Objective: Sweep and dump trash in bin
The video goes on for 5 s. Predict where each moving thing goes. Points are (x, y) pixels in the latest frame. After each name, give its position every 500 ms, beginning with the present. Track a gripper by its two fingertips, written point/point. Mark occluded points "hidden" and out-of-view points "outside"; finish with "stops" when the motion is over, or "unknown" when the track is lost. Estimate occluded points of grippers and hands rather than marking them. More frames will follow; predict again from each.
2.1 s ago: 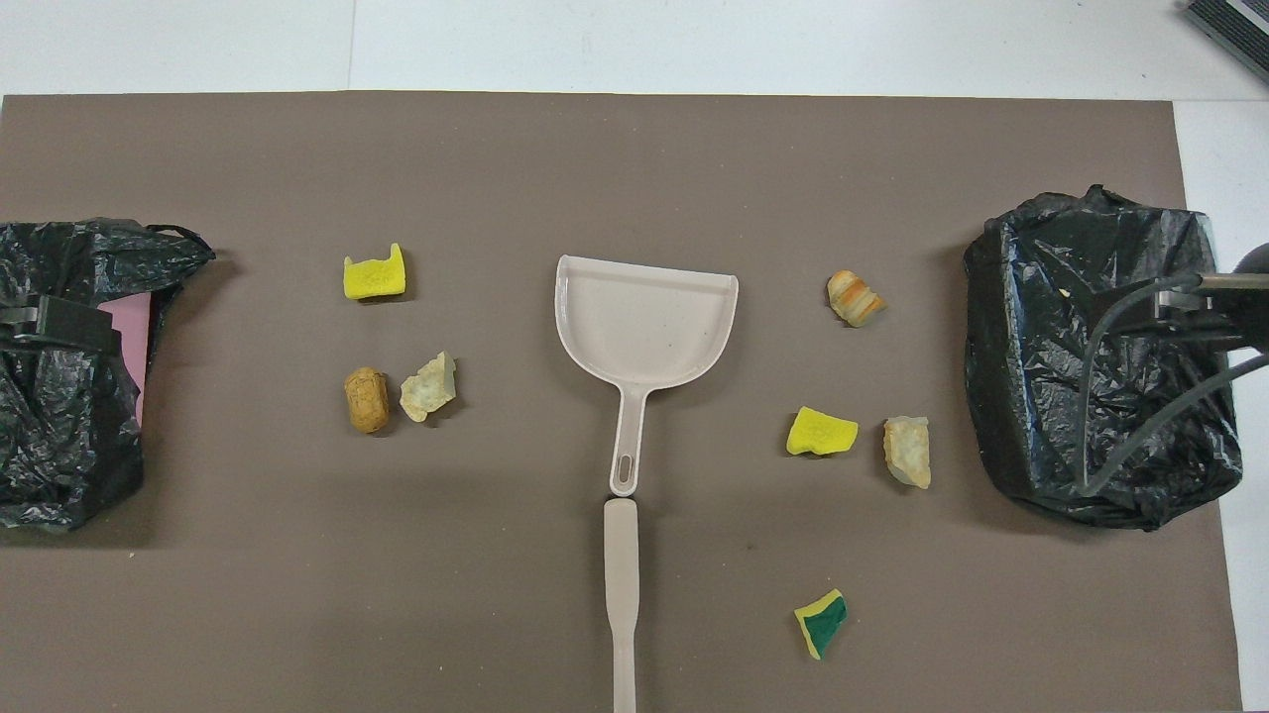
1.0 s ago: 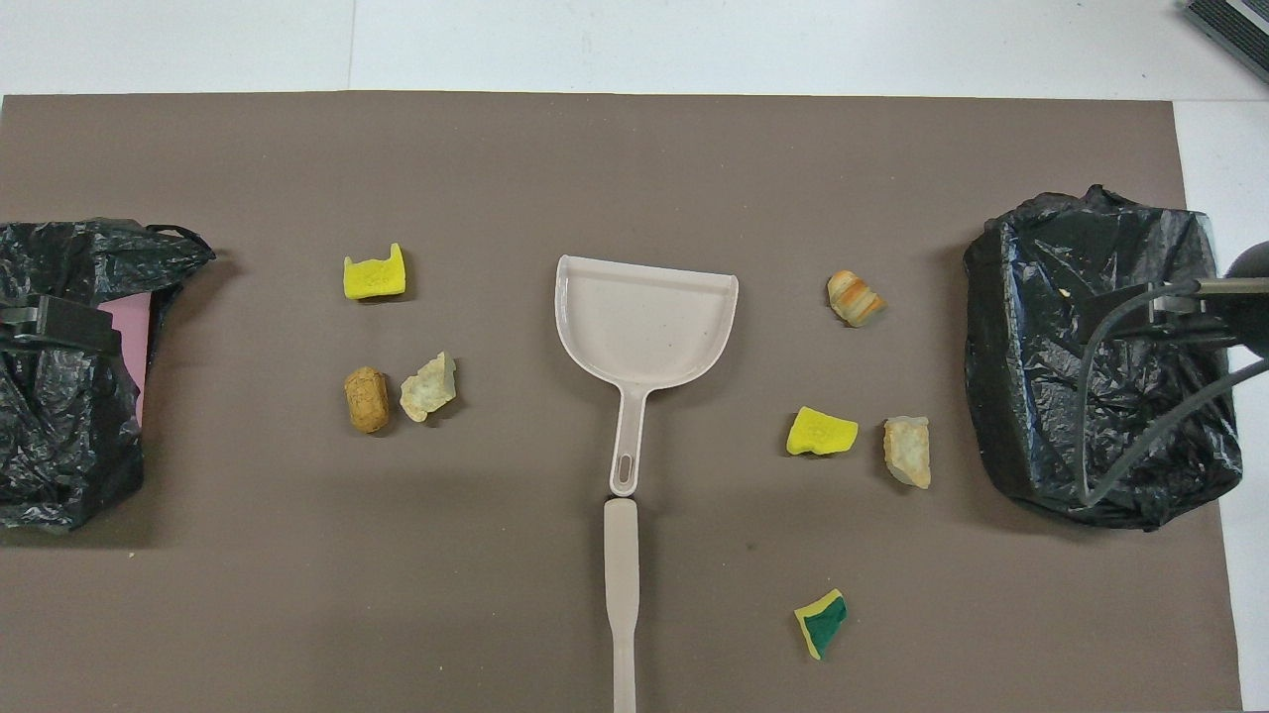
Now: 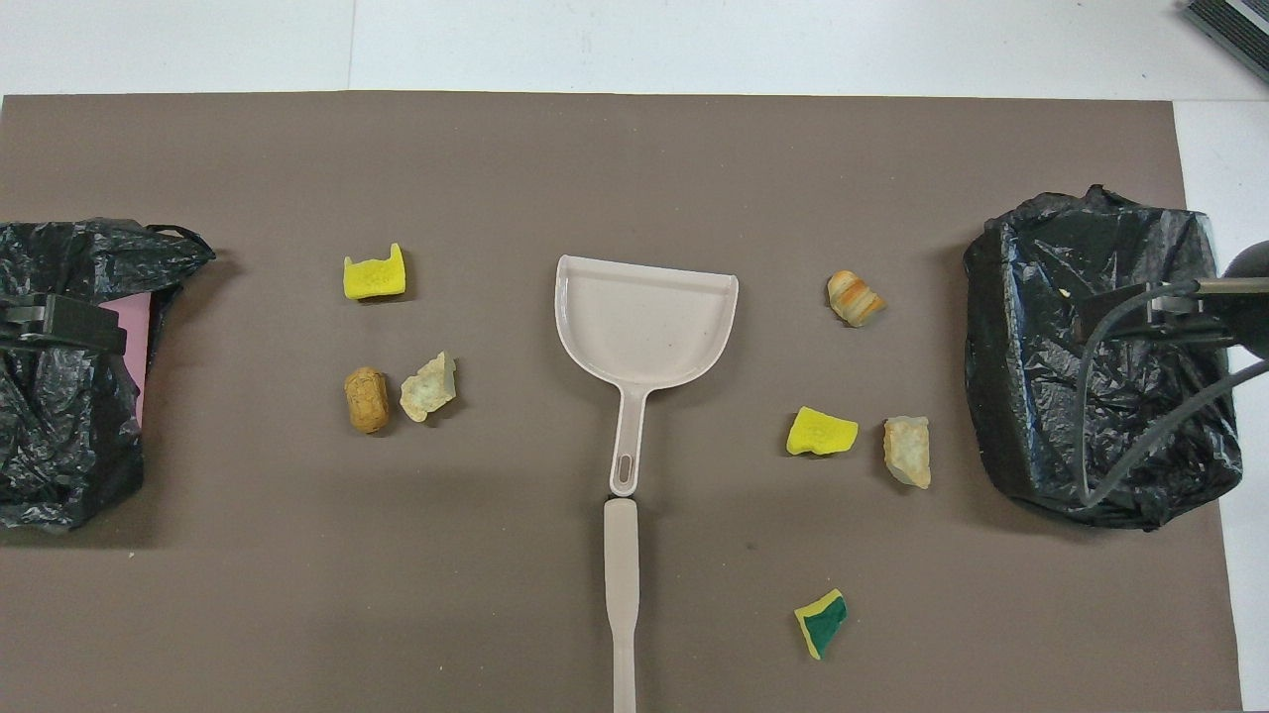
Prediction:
robot's left gripper: (113, 339)/outside (272, 379)/(169, 359) (469, 456)/(383, 412) (584, 544)/(502, 500) (653, 636)/(575, 603) (668, 685)/(592, 665) (684, 697)/(609, 687) (676, 687)/(609, 679) (667, 672)/(605, 663) (656, 659)/(606, 653) (634, 644)/(613, 642)
robot's right gripper: (1198, 335)/(1083, 330) (1198, 335)/(1083, 330) (1198, 335)/(1083, 330) (1198, 335)/(1083, 330) (1135, 318)/(1026, 312) (903, 316)/(810, 306) (738, 359)/(657, 343) (663, 403)/(591, 390) (658, 426)/(588, 414) (639, 420)/(615, 416) (659, 392)/(634, 392)

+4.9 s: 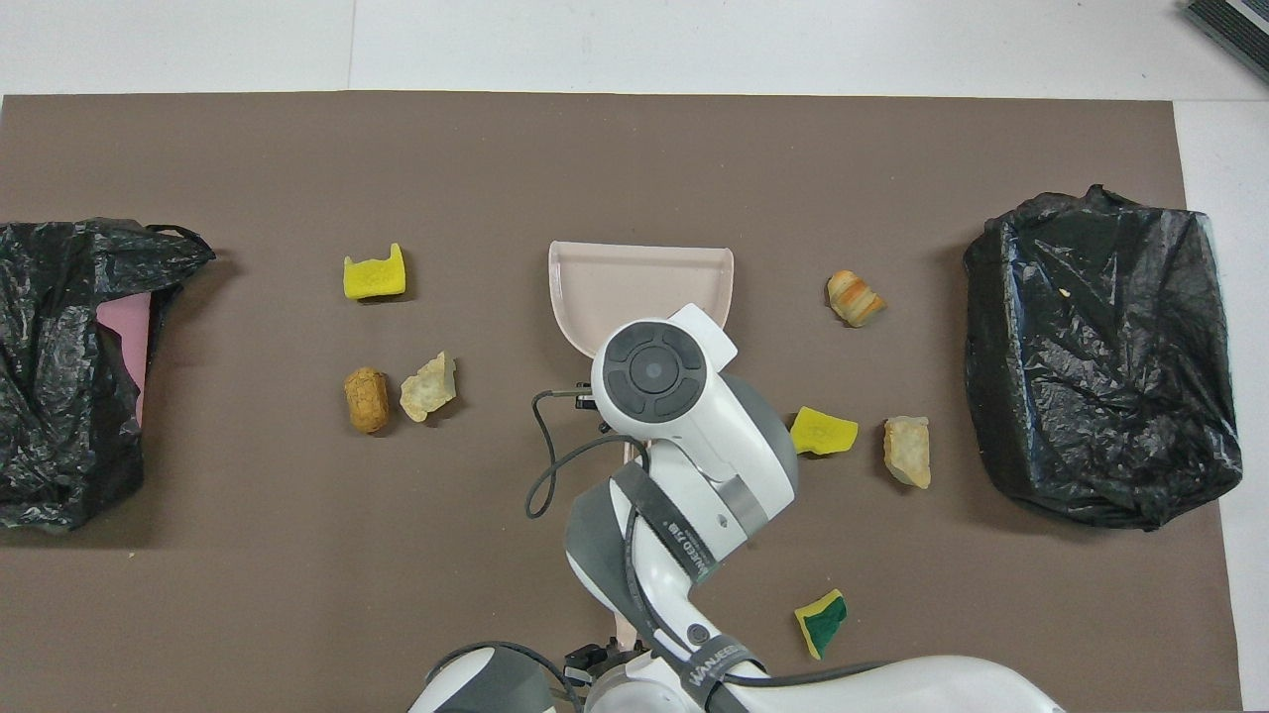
beige dustpan: (640, 327) (668, 287) (671, 288) (685, 305) (682, 315) (666, 328) stops
beige hand brush: (623, 596) (563, 576) (462, 500) (338, 422) (320, 411) (431, 426) (542, 426) (607, 406) (537, 377) (416, 332) (335, 319)
brown bread nugget: (367, 398) (367, 398) (367, 398) (367, 398) (367, 398) (469, 406) (571, 391) (680, 351) stops
pale jagged bread piece: (428, 386) (428, 386) (428, 386) (428, 386) (428, 386) (510, 375) (581, 349) (667, 301) stops
robot's left gripper: (637, 647)/(616, 645) (583, 618)/(561, 620) (486, 535)/(463, 540) (349, 453)/(325, 454) (312, 439)/(290, 438) (447, 458)/(427, 461) (563, 454)/(543, 459) (633, 440)/(613, 444) (553, 409)/(533, 412) (393, 349)/(371, 350) (306, 342)/(284, 341)
robot's right gripper: (648, 405)/(624, 404) (717, 357)/(693, 365) (754, 331)/(738, 350) (774, 312)/(768, 336) (764, 310)/(761, 334) (742, 317)/(740, 341) stops

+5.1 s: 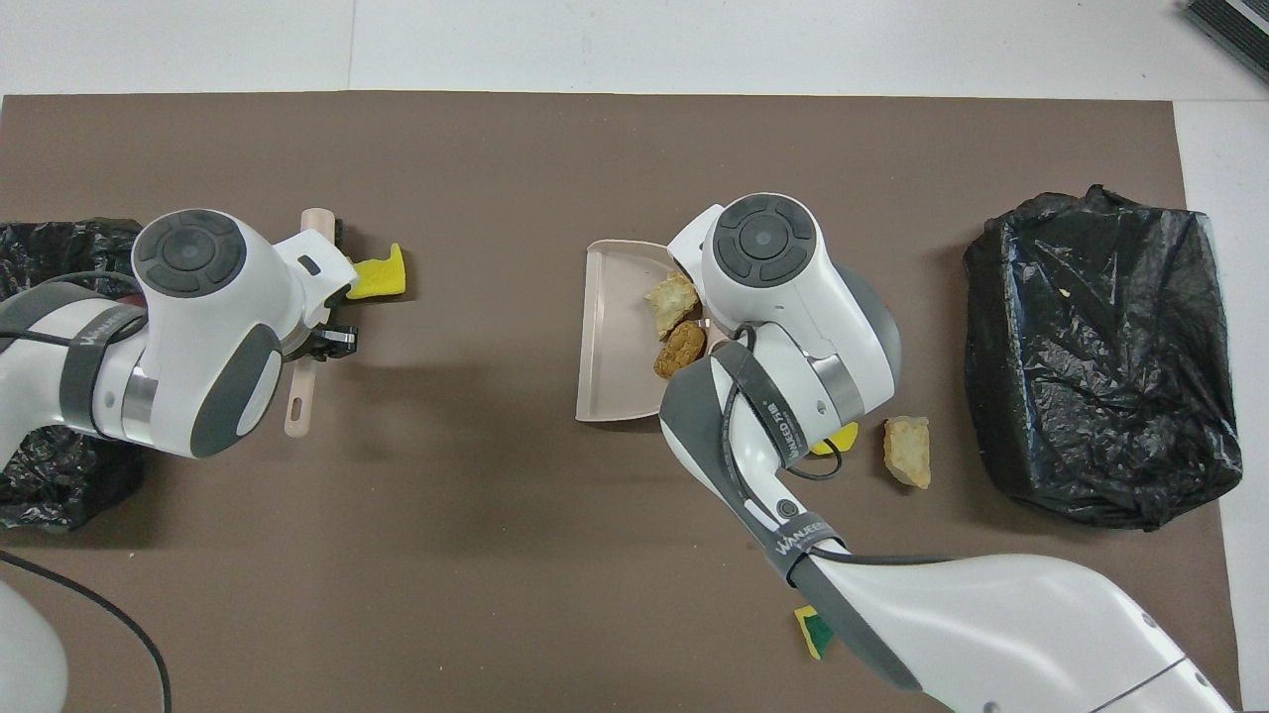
beige dustpan: (666, 333) (666, 333) (666, 333) (670, 333) (698, 318) (814, 280) (1006, 305) (1163, 337) (1202, 345) (1206, 338) (1214, 341)
beige hand brush: (313, 315) (450, 358) (574, 399) (594, 421) (531, 443) (559, 528) (569, 557) stops
notched yellow sponge piece: (375, 275) (508, 295) (627, 328) (638, 338) (659, 324) (778, 289) (972, 317) (1128, 351) (1144, 364) (1100, 367) (1086, 376)
brown bread nugget: (680, 351) (680, 351) (680, 351) (684, 351) (712, 336) (835, 308) (1038, 331) (1202, 358) (1219, 361) (1134, 349) (1047, 345)
pale jagged bread piece: (672, 303) (672, 303) (672, 303) (676, 303) (708, 288) (833, 254) (1026, 276) (1180, 303) (1191, 307) (1107, 294) (1035, 283)
robot's left gripper: (318, 348)/(296, 347) (457, 391)/(437, 387) (583, 433)/(564, 429) (607, 452)/(587, 451) (547, 472)/(526, 474) (575, 563)/(554, 566) (594, 602)/(574, 606) (609, 582)/(544, 595) (544, 477)/(466, 504) (414, 386)/(329, 398) (284, 328)/(195, 328)
robot's right gripper: (746, 317)/(745, 341) (746, 319)/(745, 343) (746, 319)/(745, 343) (749, 318)/(748, 342) (780, 308)/(778, 333) (925, 272)/(921, 299) (1156, 288)/(1158, 317) outside outside outside outside

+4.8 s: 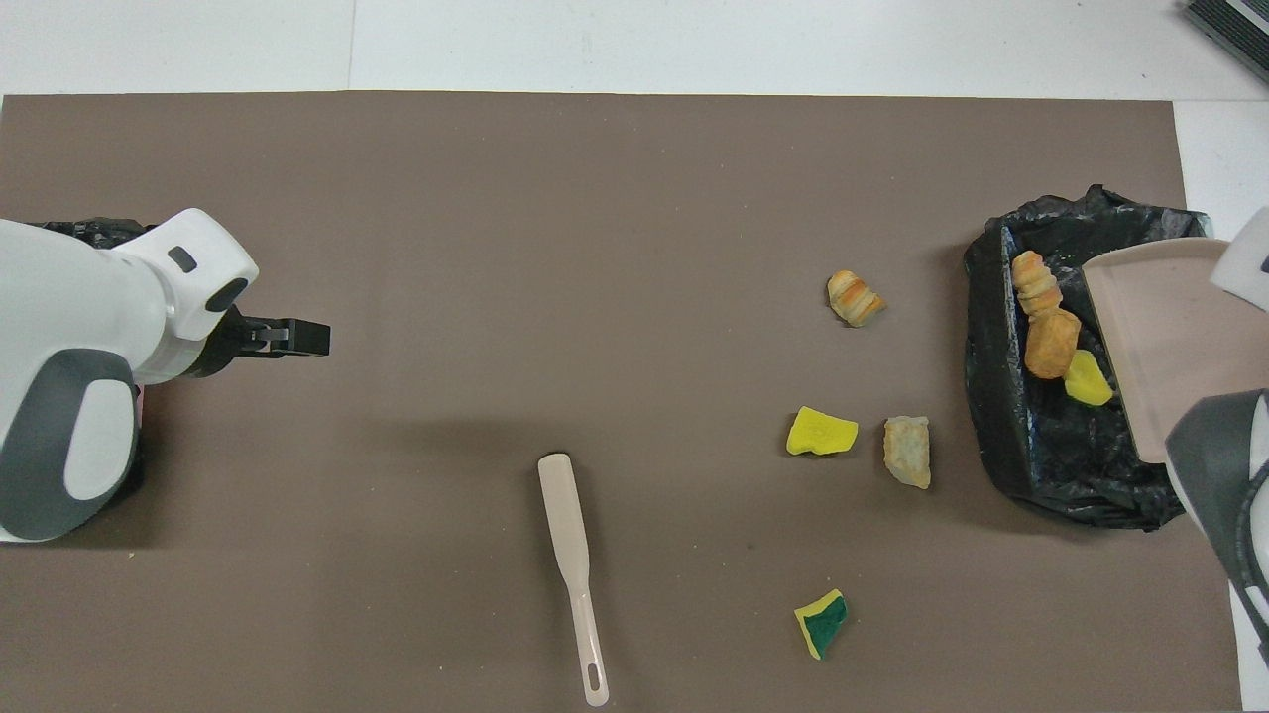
beige dustpan: (1208, 345) (1229, 333) (1142, 288) (966, 245) (792, 193) (663, 231) (586, 270) (565, 287) stops
robot's left gripper: (316, 341)/(228, 341) (263, 320)/(170, 320) (207, 312)/(107, 310) (130, 334)/(21, 333) (121, 359)/(9, 357) (119, 366)/(6, 356) (118, 369)/(5, 354) (111, 372)/outside (120, 338)/(8, 323) (130, 328)/(18, 311) (130, 325)/(18, 308)
robot's right gripper: outside outside outside (1099, 259)/(1085, 291) (874, 270)/(848, 287) (695, 307)/(668, 314) (605, 342)/(580, 346) (586, 353)/(562, 356) (578, 360)/(552, 361) (582, 369)/(517, 372) (619, 514)/(530, 528)

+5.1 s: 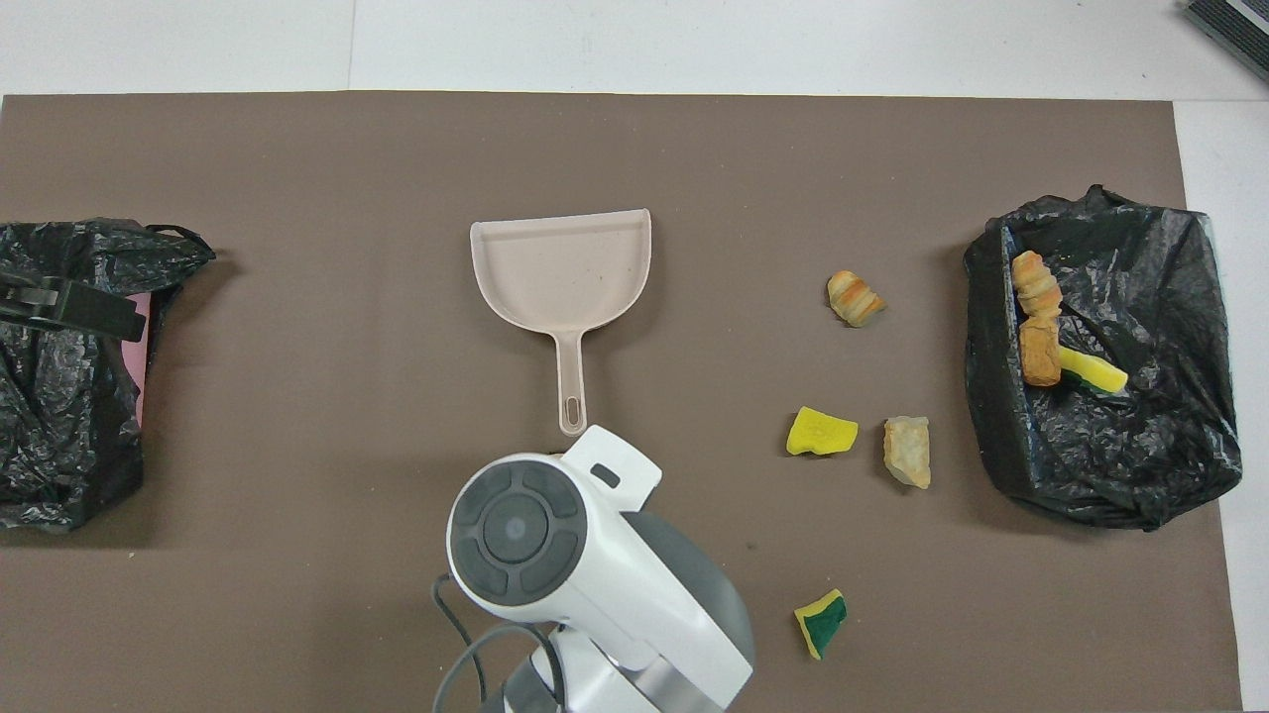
beige dustpan: (563, 293) (563, 293) (563, 293) (563, 293) (563, 293) (563, 292) (565, 282) (558, 265) (537, 309) (517, 370) (563, 428)
beige hand brush: (573, 566) (573, 566) (573, 566) (571, 567) (613, 566) (720, 583) (833, 617) (870, 647) (840, 643) (802, 627) (752, 534)
green and yellow sponge piece: (821, 622) (821, 622) (821, 622) (821, 622) (821, 622) (821, 622) (821, 622) (821, 622) (819, 621) (816, 617) (769, 520)
robot's left gripper: (130, 325)/(18, 308) (188, 325)/(83, 305) (401, 339)/(314, 321) (559, 366)/(481, 363) (623, 392)/(550, 396) (615, 379)/(546, 384) (589, 376)/(565, 378) (537, 364)/(512, 356) (456, 378)/(436, 359) (398, 411)/(392, 385) (444, 444)/(444, 418)
robot's right gripper: (628, 553)/(541, 569) (649, 627)/(569, 648) (625, 631)/(572, 647) (604, 643)/(580, 650) (616, 650)/(595, 657) (768, 706)/(742, 711) outside outside outside outside/(743, 702) (710, 614)/(692, 599)

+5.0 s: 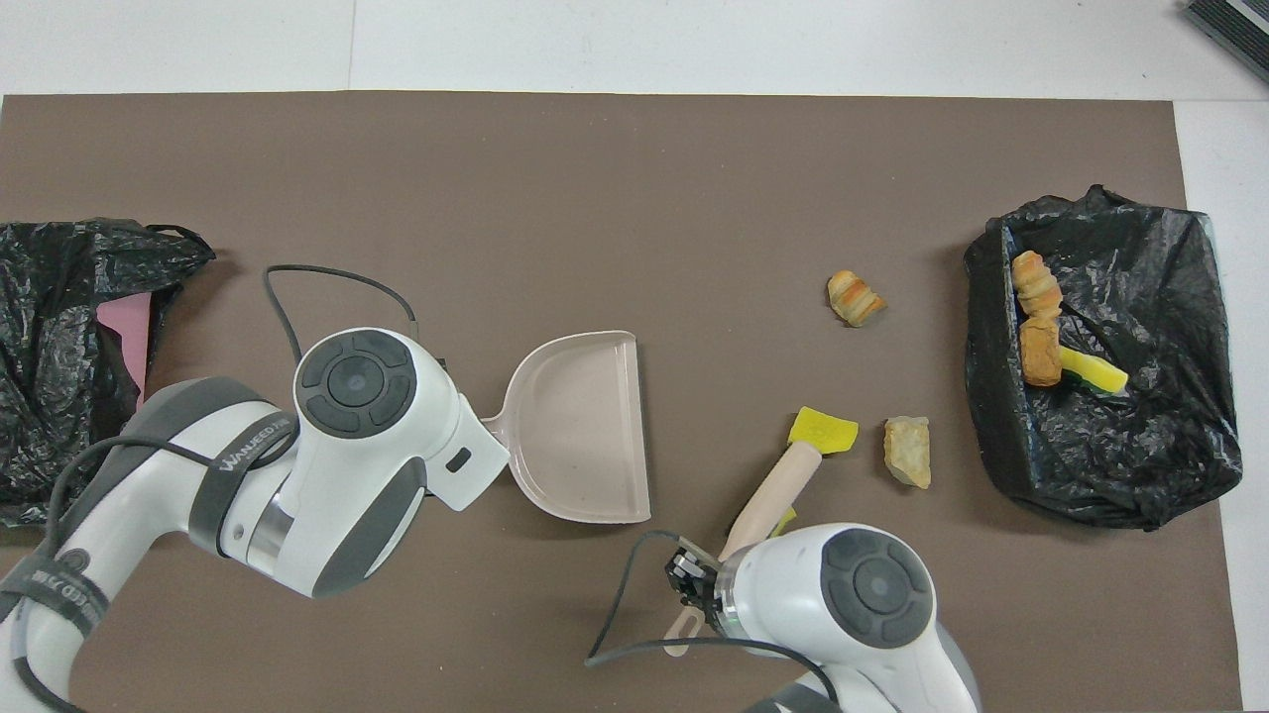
beige dustpan: (563, 428) (579, 428) (586, 437) (599, 449) (614, 461) (620, 467) (625, 465) (625, 465) (627, 462) stops
beige hand brush: (752, 535) (777, 486) (913, 491) (941, 507) (901, 501) (778, 492) (734, 482) (833, 386) (922, 303) (909, 297) (872, 315)
yellow sponge piece: (821, 432) hidden (821, 432) (821, 432) (793, 427) (687, 411) (627, 414) (627, 413) (625, 409) stops
pale oblong bread piece: (906, 450) (906, 450) hidden (905, 449) (869, 443) (737, 436) (662, 459) (668, 457) (666, 451) (666, 442) (666, 438)
green and yellow sponge piece: (769, 521) (730, 480) (730, 479) (730, 479) (725, 475) (694, 472) (639, 511) (640, 510) (641, 503) (643, 496) (644, 493)
robot's left gripper: (443, 443)/(443, 417) (463, 454)/(461, 428) (471, 460)/(469, 435) (488, 484)/(484, 459) (504, 506)/(499, 481) (511, 518)/(504, 493) (518, 516)/(511, 491) stops
robot's right gripper: (711, 615)/(693, 601) (751, 565)/(730, 553) (903, 553)/(880, 545) (955, 587)/(931, 580) (921, 572)/(898, 570) (782, 569)/(760, 570) (744, 581)/(721, 583) (878, 460)/(855, 467) (971, 360)/(951, 369) (983, 340)/(963, 350) (867, 394)/(849, 402)

